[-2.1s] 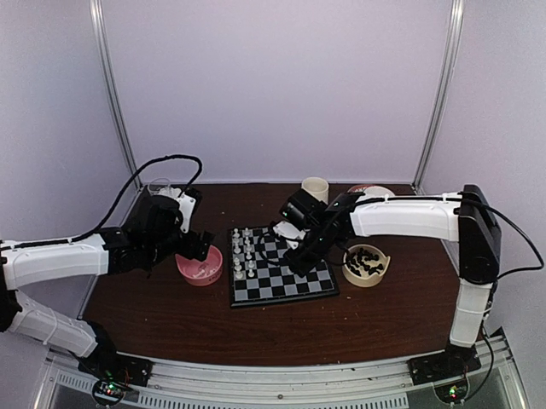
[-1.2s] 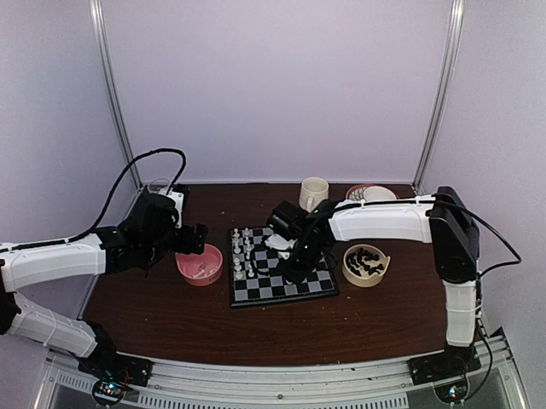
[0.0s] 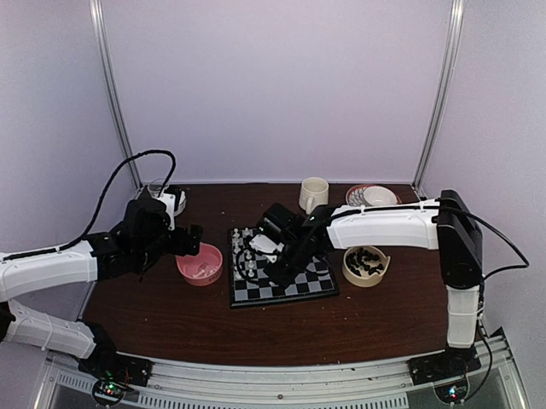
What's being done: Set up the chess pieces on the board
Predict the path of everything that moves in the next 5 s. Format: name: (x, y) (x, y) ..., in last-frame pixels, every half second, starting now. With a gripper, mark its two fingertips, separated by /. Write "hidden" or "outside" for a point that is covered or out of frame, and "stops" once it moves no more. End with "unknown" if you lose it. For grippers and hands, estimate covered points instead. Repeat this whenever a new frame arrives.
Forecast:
white chess rook: (273, 282) hidden hidden hidden hidden hidden hidden (240, 284) stops
left gripper: (197, 254)/(201, 229) (196, 255)/(200, 229) (196, 255)/(200, 229) (196, 255)/(200, 229) (196, 255)/(200, 229) (196, 255)/(200, 229) (196, 255)/(200, 230) (197, 255)/(199, 231) (205, 258)/(210, 251) (205, 262)/(212, 261) (208, 270)/(215, 269)
right gripper: (270, 279)/(278, 285) (256, 277)/(264, 282) (237, 282)/(244, 286) (236, 282)/(244, 287) (236, 283)/(243, 288) (235, 283)/(243, 288) (234, 282)/(244, 289) (250, 271)/(263, 280) (280, 257)/(293, 271) (289, 253)/(302, 268) (289, 250)/(302, 266)

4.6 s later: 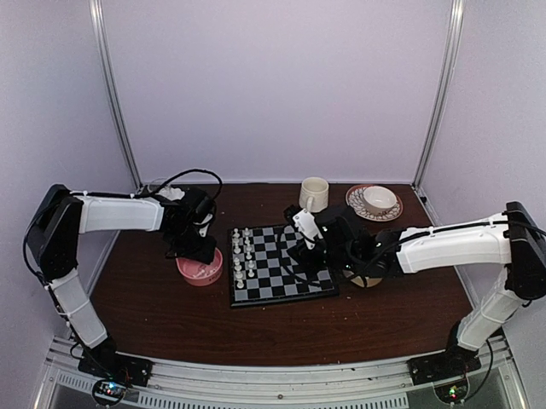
left gripper: (205, 263)/(212, 262) (209, 273)/(216, 272) (205, 274)/(211, 273) (201, 274)/(206, 274) (197, 275)/(202, 275) (197, 272)/(203, 272) (196, 270)/(202, 270) (194, 266)/(200, 266) (209, 264)/(215, 263) (240, 264)/(246, 260) (270, 264)/(276, 257)
right gripper: (289, 252)/(302, 268) (289, 249)/(302, 265) (290, 248)/(303, 265) (290, 246)/(304, 264) (291, 245)/(305, 264) (291, 245)/(305, 264) (291, 245)/(305, 264) (292, 244)/(306, 264) (302, 242)/(316, 262) (320, 239)/(333, 261) (338, 236)/(350, 259)

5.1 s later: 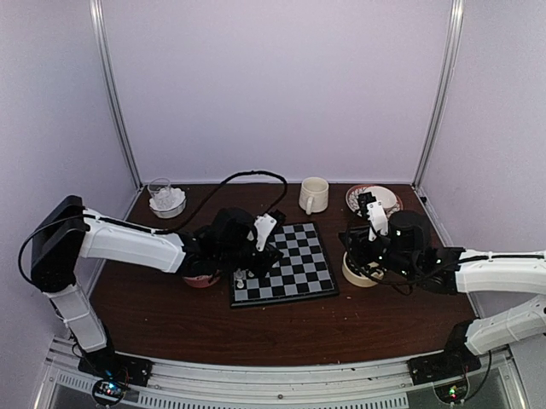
left gripper: (275, 264)/(281, 256) (293, 266)/(299, 258) (301, 268)/(307, 260) (301, 271)/(307, 263) (300, 274)/(306, 267) (298, 277)/(304, 271) (295, 279)/(302, 274) (294, 278)/(301, 273) (294, 274)/(303, 270) (292, 275)/(302, 270) (290, 276)/(300, 270)

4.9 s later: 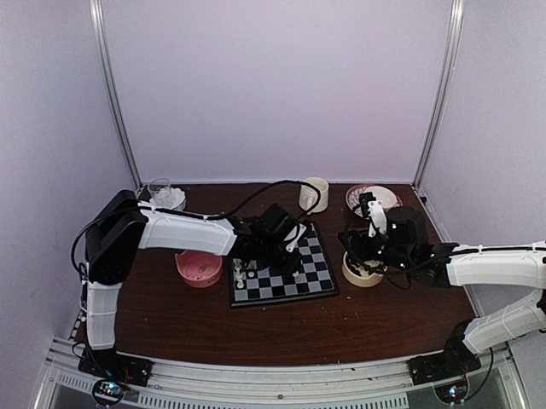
white chess piece: (296, 273) hidden (296, 273) (292, 270) (275, 249) (239, 246) (228, 249) (234, 253) (238, 255) stops
left gripper: (290, 276)/(300, 270) (289, 277)/(299, 272) (290, 275)/(299, 270) (287, 272)/(295, 267) (270, 252)/(277, 245) (234, 250)/(241, 243) (222, 252)/(229, 245) (229, 255)/(235, 249) (234, 256)/(240, 251) stops

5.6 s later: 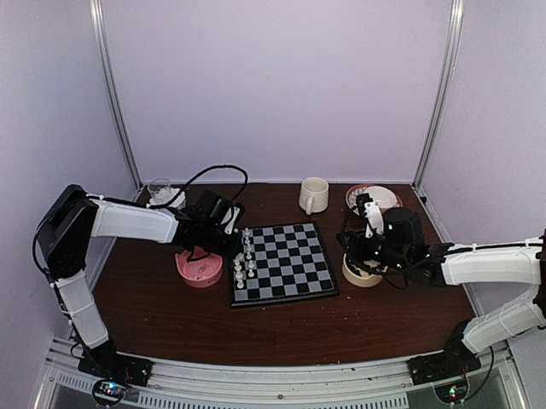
left gripper: (234, 256)/(241, 250) (226, 255)/(234, 247) (218, 253)/(227, 245) (204, 264)/(213, 257) (199, 270)/(207, 265) (198, 273)/(206, 269) stops

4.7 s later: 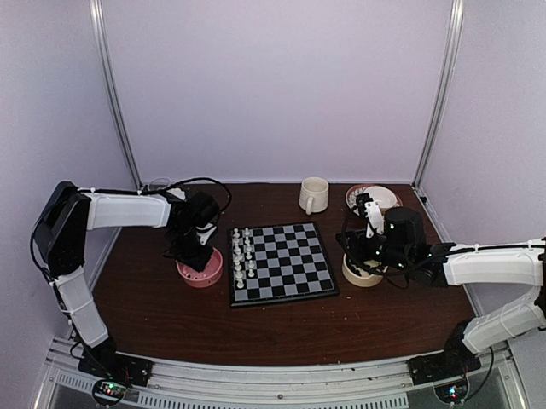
left gripper: (198, 271)/(204, 269) (196, 272)/(202, 270) (195, 271)/(202, 270) (197, 263)/(204, 261) (198, 261)/(204, 259) (196, 259)/(202, 256) (189, 248)/(195, 246) (195, 244)/(201, 243) (196, 247)/(202, 246) (193, 253)/(200, 253) (184, 259)/(191, 260)

